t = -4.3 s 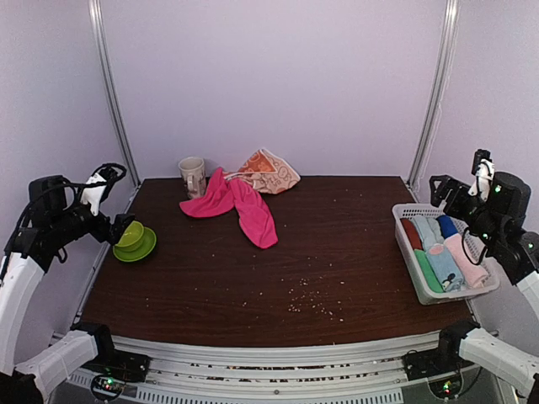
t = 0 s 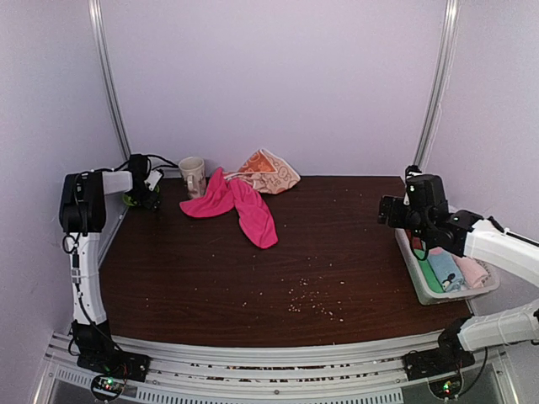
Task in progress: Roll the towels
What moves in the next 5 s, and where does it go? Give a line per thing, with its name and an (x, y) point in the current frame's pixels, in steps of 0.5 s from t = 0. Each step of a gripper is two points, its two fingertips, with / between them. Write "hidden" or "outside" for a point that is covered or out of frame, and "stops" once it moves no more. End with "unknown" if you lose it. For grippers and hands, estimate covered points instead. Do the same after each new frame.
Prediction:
pink towel: (236, 205) (236, 205) (236, 205) (236, 205) (235, 206) (244, 225) (256, 244) (257, 244) (248, 246) (243, 251) (243, 254)
robot's left gripper: (140, 193)/(158, 206) (148, 195)/(167, 211) (148, 220)/(166, 237) (148, 221)/(166, 239) (148, 221)/(166, 238) (150, 217)/(168, 235) (168, 202)/(185, 220) (185, 214)/(201, 231) (172, 221)/(188, 241) (167, 254)/(178, 276) (177, 215)/(190, 237)
robot's right gripper: (380, 204)/(413, 208) (316, 212)/(348, 205) (259, 235)/(283, 228) (244, 245)/(261, 242) (254, 240)/(254, 240) (322, 213)/(323, 213) (355, 253)/(355, 253) (363, 252)/(364, 252) (359, 245)/(360, 245) (352, 245)/(356, 243) (330, 254)/(358, 239)

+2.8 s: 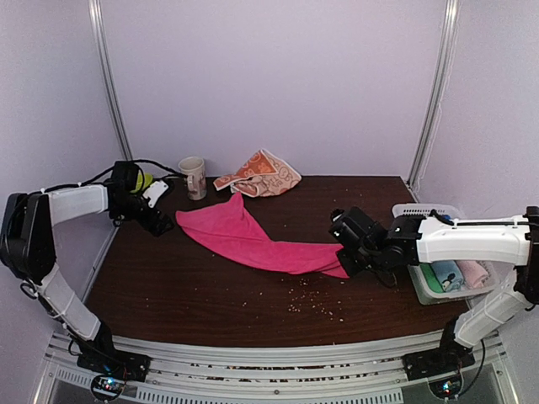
pink towel: (256, 244) (257, 244) (254, 245) (243, 248) (243, 254) (243, 254) (242, 254) (242, 254) (242, 251) (234, 256) (248, 262)
robot's left gripper: (157, 209)/(174, 227) (184, 204)/(200, 221) (180, 215)/(196, 233) (166, 240)/(180, 262) (174, 237)/(185, 259) (181, 208)/(196, 228) (183, 207)/(200, 226) (183, 210)/(200, 229) (176, 209)/(193, 227) (171, 210)/(189, 228) (170, 210)/(188, 228)
robot's right gripper: (351, 250)/(352, 250) (363, 254)/(364, 254) (362, 250)/(362, 250) (354, 242)/(354, 242) (337, 256)/(362, 240) (318, 232)/(346, 223) (313, 245)/(334, 240) (312, 245)/(317, 244) (302, 212)/(303, 211) (314, 269)/(319, 265) (323, 272)/(346, 262)

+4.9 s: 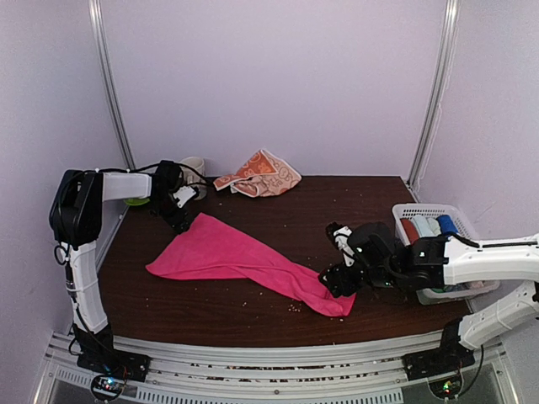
pink towel: (248, 262) (248, 262) (248, 262) (248, 262) (248, 262) (248, 262) (248, 262) (247, 260) (265, 246) (278, 247) (273, 249)
robot's left gripper: (170, 211)/(188, 229) (179, 202)/(197, 218) (195, 208)/(207, 218) (199, 209)/(206, 214) (201, 213)/(205, 216) (204, 215)/(204, 215) (205, 217)/(205, 217) (201, 209)/(201, 209) (186, 170)/(186, 170) (189, 199)/(201, 209) (205, 206)/(216, 216)
robot's right gripper: (320, 278)/(343, 265) (344, 282)/(367, 280) (345, 283)/(365, 282) (348, 284)/(366, 284) (350, 284)/(369, 284) (352, 288)/(372, 288) (347, 288)/(360, 289) (347, 277)/(348, 277) (359, 208)/(359, 208) (370, 216)/(370, 216) (365, 228)/(366, 228)

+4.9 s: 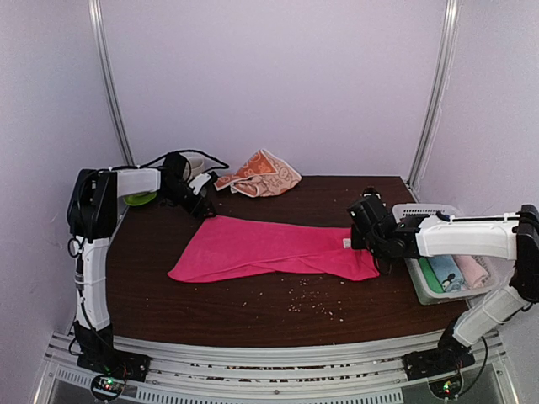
pink towel: (273, 249) (273, 249) (273, 249) (273, 249) (271, 247) (270, 246) (268, 241) (255, 216) (275, 220) (261, 248) (253, 256)
robot's left gripper: (205, 205)/(216, 215) (210, 210)/(219, 218) (211, 213)/(216, 218) (211, 216)/(214, 219) (211, 217)/(211, 218) (207, 213)/(207, 213) (203, 195)/(203, 195) (175, 168)/(175, 168) (155, 168)/(155, 168) (151, 178)/(151, 178) (171, 214)/(171, 214)
robot's right gripper: (366, 228)/(366, 228) (363, 228)/(363, 228) (361, 228)/(361, 228) (360, 227)/(361, 227) (360, 225)/(361, 225) (360, 219)/(361, 219) (355, 204)/(356, 204) (364, 185)/(364, 185) (385, 167)/(385, 167) (366, 180)/(366, 181) (344, 207)/(345, 207)

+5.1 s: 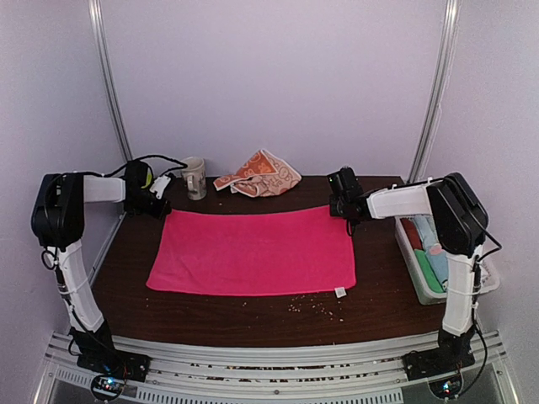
pink towel: (253, 252) (255, 244) (254, 247) (253, 252) (253, 256) (253, 259) (255, 261) stops
robot's left gripper: (171, 211)/(171, 211) (172, 204)/(172, 204) (173, 211)/(173, 211) (166, 215)/(166, 215) (167, 229)/(167, 229) (160, 234)/(160, 234) (160, 244)/(160, 244) (156, 252)/(156, 252) (155, 262)/(155, 262) (154, 266)/(154, 266) (154, 269)/(154, 269)
robot's right gripper: (345, 202)/(345, 202) (339, 194)/(339, 194) (345, 209)/(345, 209) (353, 223)/(353, 223) (349, 234)/(350, 234) (358, 244)/(358, 244) (360, 253)/(361, 253) (362, 255)/(362, 255) (366, 257)/(366, 257) (361, 265)/(362, 265) (364, 267)/(364, 266)

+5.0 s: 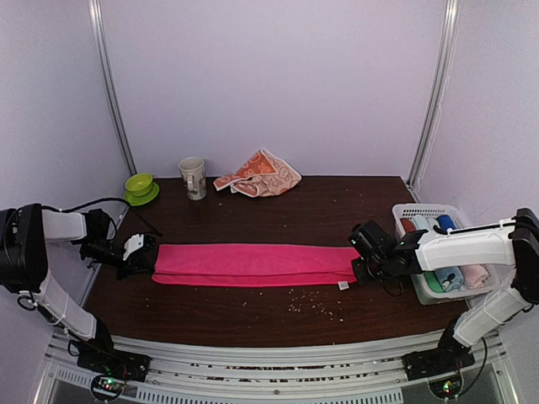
robot's left gripper: (154, 269)/(154, 269) (153, 270)/(153, 270) (153, 273)/(153, 273) (152, 270)/(151, 287) (145, 226)/(150, 250) (155, 228)/(162, 242) (152, 238)/(160, 247) (155, 251)/(160, 255) stops
robot's right gripper: (364, 267)/(364, 266) (361, 270)/(361, 269) (361, 272)/(362, 272) (354, 276)/(365, 271) (330, 263)/(353, 249) (266, 266)/(274, 252) (256, 265)/(262, 254) (264, 271)/(270, 262) stops

